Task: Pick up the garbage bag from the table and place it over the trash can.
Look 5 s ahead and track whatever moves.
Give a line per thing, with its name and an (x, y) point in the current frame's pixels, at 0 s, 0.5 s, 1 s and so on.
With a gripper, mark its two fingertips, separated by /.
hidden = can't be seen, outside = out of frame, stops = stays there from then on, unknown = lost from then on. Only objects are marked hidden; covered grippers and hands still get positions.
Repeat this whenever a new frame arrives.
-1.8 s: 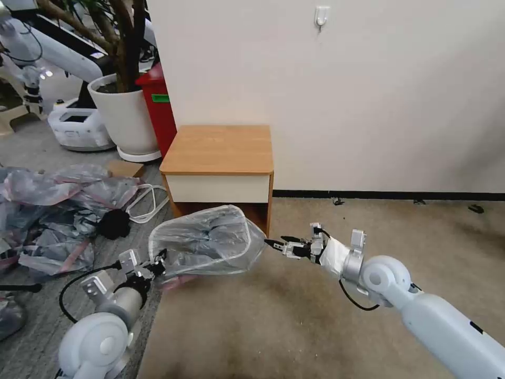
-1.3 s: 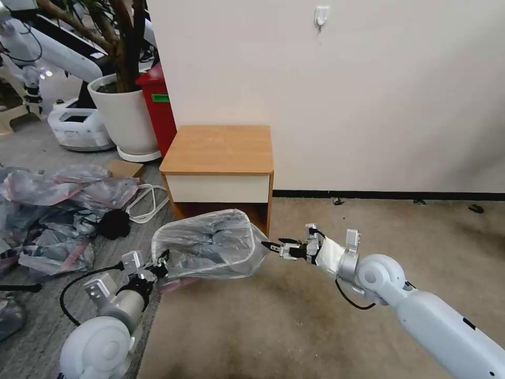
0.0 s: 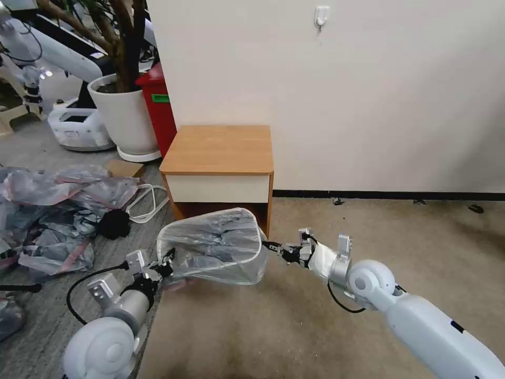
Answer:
rectangular trash can: (211, 246) (215, 245) (219, 246) (210, 244) (202, 242) (197, 242) (199, 246) (204, 252) (211, 256) (219, 259) (223, 259)
translucent gray garbage bag: (212, 247) (215, 246) (219, 247) (210, 245) (202, 242) (197, 242) (199, 245) (204, 251) (211, 255) (219, 258) (223, 258)
robot's left gripper: (173, 250)/(174, 250) (179, 254)/(180, 253) (183, 258)/(184, 258) (180, 260)/(181, 260) (165, 255)/(166, 255) (157, 249)/(158, 248) (156, 246)/(157, 246) (161, 252)/(162, 252) (167, 253)/(168, 252) (177, 256)/(178, 256) (181, 255)/(182, 255)
robot's right gripper: (263, 243)/(263, 243) (265, 240)/(265, 240) (266, 241)/(266, 241) (269, 237)/(266, 238) (297, 220)/(275, 229) (291, 215)/(259, 236) (273, 218)/(250, 247) (237, 240)/(233, 255) (233, 253)/(233, 253) (227, 256)/(227, 257) (224, 257)/(224, 257)

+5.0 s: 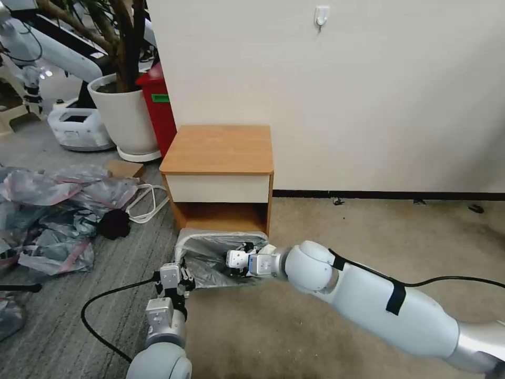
rectangular trash can: (223, 259) (224, 258) (225, 258) (226, 257) (226, 257) (226, 257) (224, 256) (218, 254) (214, 252) (219, 254) (246, 272)
translucent gray garbage bag: (223, 258) (224, 258) (225, 257) (226, 257) (226, 257) (226, 257) (224, 256) (218, 254) (214, 252) (219, 254) (246, 273)
robot's left gripper: (181, 255)/(182, 255) (184, 255)/(185, 255) (185, 254)/(186, 254) (186, 253)/(187, 253) (186, 253)/(187, 253) (185, 253)/(186, 253) (184, 253)/(185, 253) (177, 253)/(178, 253) (174, 254)/(175, 254) (177, 257)/(178, 257) (212, 275)/(213, 274)
robot's right gripper: (224, 257)/(224, 257) (222, 255)/(222, 255) (220, 254)/(220, 254) (218, 252)/(218, 252) (216, 251)/(216, 251) (215, 249)/(215, 249) (214, 249)/(214, 249) (209, 248)/(209, 248) (206, 245)/(206, 245) (246, 204)/(246, 205) (331, 148)/(330, 148)

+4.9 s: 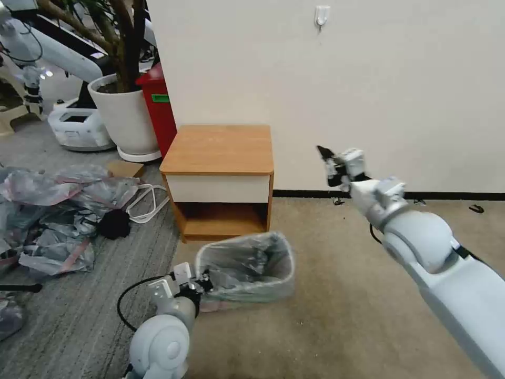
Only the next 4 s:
rectangular trash can: (245, 269) (254, 284) (260, 292) (260, 290) stops
translucent gray garbage bag: (245, 270) (254, 284) (260, 292) (259, 290) stops
robot's left gripper: (207, 272)/(208, 272) (224, 283)/(225, 282) (221, 291)/(222, 291) (218, 291)/(230, 287) (208, 288)/(226, 282) (168, 255)/(190, 251) (110, 222)/(155, 217) (113, 240)/(157, 236) (116, 243)/(159, 238)
robot's right gripper: (320, 147)/(320, 147) (358, 157)/(341, 162) (374, 158)/(336, 167) (375, 158)/(336, 167) (374, 160)/(335, 169) (389, 152)/(348, 160) (391, 197)/(348, 204) (381, 228)/(340, 235) (380, 232)/(339, 238)

